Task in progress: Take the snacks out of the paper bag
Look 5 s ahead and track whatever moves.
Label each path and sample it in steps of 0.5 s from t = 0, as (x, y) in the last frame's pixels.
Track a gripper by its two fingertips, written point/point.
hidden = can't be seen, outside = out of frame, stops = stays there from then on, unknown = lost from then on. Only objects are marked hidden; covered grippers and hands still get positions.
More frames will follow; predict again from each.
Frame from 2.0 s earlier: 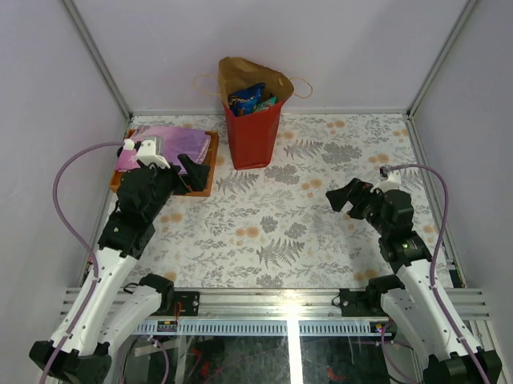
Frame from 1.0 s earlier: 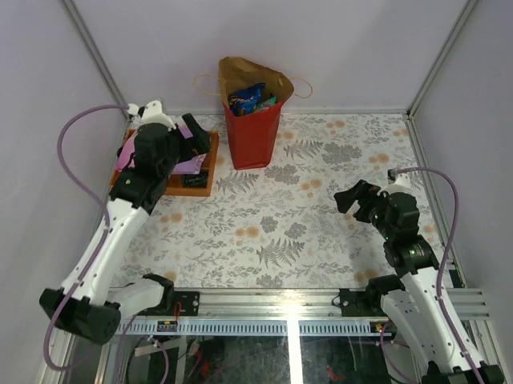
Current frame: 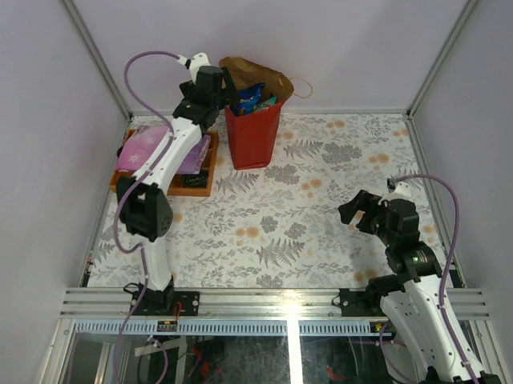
red paper bag: (253, 114) (253, 114) (261, 115) (264, 132) (254, 157) stops
blue chip bag: (247, 102) (247, 102) (253, 103) (253, 119) (241, 142) stops
green snack packet: (265, 106) (265, 106) (270, 109) (272, 124) (261, 149) stops
robot's left gripper: (199, 103)/(225, 91) (218, 97)/(220, 96) (228, 101)/(228, 100) (235, 121)/(235, 121) (211, 138)/(241, 136) (167, 167)/(196, 155) (160, 214)/(184, 197) (165, 208)/(179, 193) (164, 196)/(173, 181) (175, 190)/(177, 183) (176, 187)/(176, 181)

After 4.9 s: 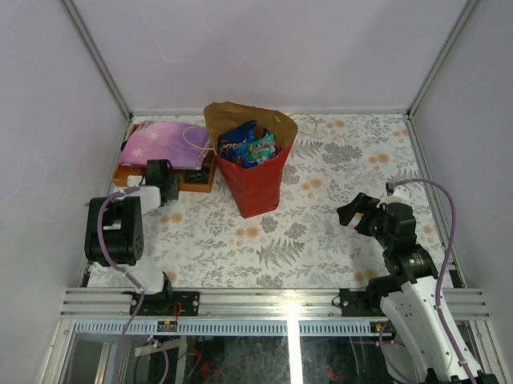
wooden tray: (168, 158) (168, 154) (167, 149) (167, 139) stops
folded purple cloth: (165, 146) (164, 141) (163, 136) (163, 126) stops
small black item: (197, 175) (198, 168) (198, 161) (196, 150) stops
robot's left gripper: (176, 188)/(176, 182) (177, 183)/(176, 179) (178, 175)/(177, 171) (174, 163)/(175, 160) (168, 168)/(172, 144) (161, 141)/(176, 119) (171, 137)/(189, 121) (213, 126)/(234, 116) (209, 118)/(233, 109) (187, 126)/(214, 117) (189, 153)/(213, 147)
robot's right gripper: (338, 209)/(361, 216) (338, 209)/(361, 216) (337, 210)/(360, 217) (337, 209)/(360, 216) (335, 210)/(358, 217) (335, 202)/(359, 209) (337, 133)/(351, 141) (332, 125)/(344, 130) (325, 142)/(338, 149) (328, 146)/(341, 152) (327, 150)/(341, 157)

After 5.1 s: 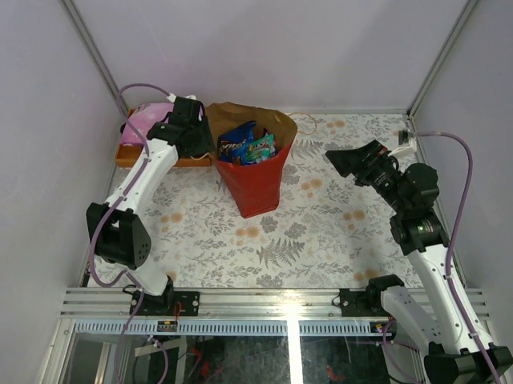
red paper bag: (252, 157) (254, 156) (256, 156) (256, 156) (255, 157) (261, 169) (274, 180) (273, 179) (275, 179) (279, 179) (285, 181)
blue chip bag: (238, 142) (240, 142) (243, 142) (244, 142) (249, 146) (260, 160) (270, 170) (268, 170) (270, 170) (273, 170) (286, 171)
green snack packet: (258, 150) (260, 150) (262, 150) (263, 150) (263, 154) (271, 171) (289, 181) (286, 181) (287, 181) (290, 181) (299, 185)
yellow snack packet: hidden hidden hidden hidden (246, 179) (249, 191) (253, 199) (252, 198) (255, 199) (259, 200) (266, 198)
robot's left gripper: (195, 151)/(207, 148) (209, 147)/(209, 147) (223, 142)/(223, 142) (226, 141)/(226, 141) (231, 143)/(231, 143) (244, 152)/(244, 152) (237, 152)/(254, 155) (227, 136)/(256, 141) (227, 140)/(254, 146) (257, 140)/(257, 140) (278, 140)/(278, 140)
robot's right gripper: (327, 152)/(341, 158) (327, 152)/(348, 161) (318, 121)/(338, 127) (282, 133)/(300, 135) (276, 141)/(276, 141) (278, 156)/(278, 156) (291, 145)/(320, 138) (301, 151)/(329, 141) (313, 156)/(323, 154) (313, 155)/(313, 155) (318, 165)/(318, 165)

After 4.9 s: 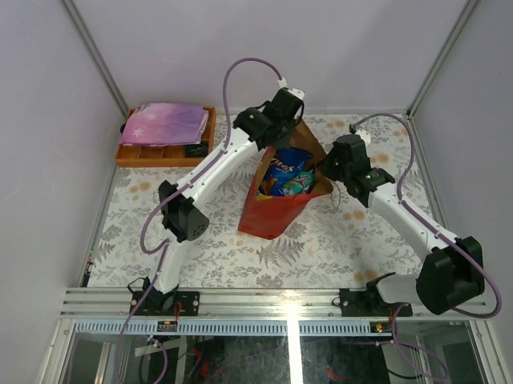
red paper bag: (283, 181) (297, 184) (320, 204) (328, 217) (328, 214) (310, 202) (294, 188) (283, 173) (282, 152) (281, 147) (282, 148)
blue chip bag: (284, 170) (303, 178) (319, 209) (325, 235) (326, 226) (318, 213) (302, 201) (287, 187) (286, 156) stops
green snack packet: (297, 184) (309, 191) hidden hidden hidden hidden hidden hidden hidden hidden hidden
yellow snack packet: (265, 197) (278, 208) (293, 223) (304, 236) (308, 230) (296, 223) (279, 211) (263, 194) (255, 158) stops
robot's left gripper: (277, 140)/(277, 140) (300, 149)/(300, 150) (333, 173)/(333, 173) (362, 204)/(365, 207) (352, 185)/(380, 210) (214, 162)/(249, 165) (208, 199)/(235, 191) (223, 180)/(247, 169) (221, 137)/(244, 127) (210, 118)/(237, 111) (245, 97)/(276, 99)
robot's right gripper: (318, 165)/(318, 165) (327, 165)/(327, 165) (345, 195)/(349, 200) (351, 218)/(358, 236) (338, 218)/(343, 234) (322, 214)/(328, 231) (289, 195)/(296, 211) (285, 187)/(289, 200) (278, 160)/(283, 177) (315, 193)/(330, 205) (322, 136)/(345, 140)

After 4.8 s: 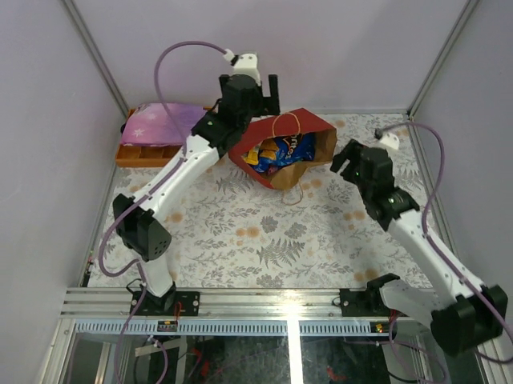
red paper bag: (281, 147) (284, 149) (281, 160) (283, 159) (284, 158) (284, 158) (281, 157) (274, 149) (271, 143) stops
blue chip bag: (288, 151) (289, 157) (293, 178) (298, 179) (302, 179) (302, 179) (299, 179) (290, 169) (285, 164) stops
yellow snack packet: (253, 154) (253, 158) (266, 184) (269, 188) (271, 192) (271, 192) (271, 190) (267, 178) (264, 172) stops
robot's left gripper: (238, 95)/(269, 94) (249, 123)/(277, 128) (251, 164)/(277, 174) (267, 160)/(294, 175) (277, 170)/(300, 190) (299, 167)/(300, 168) (285, 153)/(285, 153) (279, 142)/(279, 142) (259, 132)/(282, 145) (234, 134)/(262, 141) (227, 145)/(255, 150)
robot's right gripper: (334, 157)/(354, 165) (298, 104)/(322, 103) (303, 175)/(324, 175) (322, 141)/(348, 146) (333, 195)/(350, 208) (320, 189)/(327, 203) (293, 173)/(300, 186) (276, 164)/(282, 176) (277, 170)/(286, 181) (269, 178)/(280, 185) (264, 179)/(272, 184)

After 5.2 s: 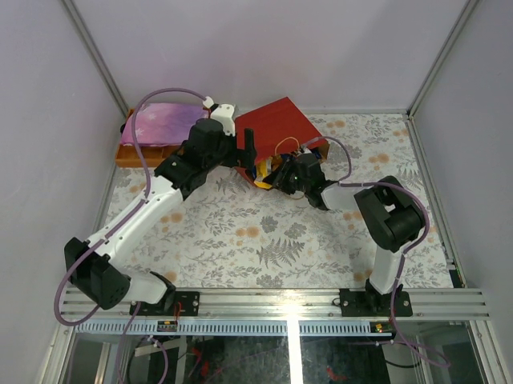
yellow snack packet: (263, 174) (273, 186) (270, 217) (250, 241) (259, 251) (260, 251) (260, 251) (261, 252) (270, 242) stops
robot's left gripper: (225, 147)/(254, 151) (225, 162)/(253, 165) (222, 195)/(247, 196) (218, 197)/(244, 196) (242, 219)/(242, 219) (254, 227)/(254, 227) (257, 234)/(257, 234) (260, 230)/(260, 230) (253, 224)/(253, 224) (246, 219)/(260, 216) (248, 235)/(255, 233)
robot's right gripper: (264, 180)/(270, 184) (277, 180)/(277, 180) (277, 229)/(277, 229) (262, 244)/(270, 239) (279, 234)/(280, 234) (265, 251)/(265, 251) (249, 257)/(249, 257) (254, 261)/(254, 261) (260, 258)/(272, 255) (282, 240)/(298, 237) (293, 244)/(302, 247)

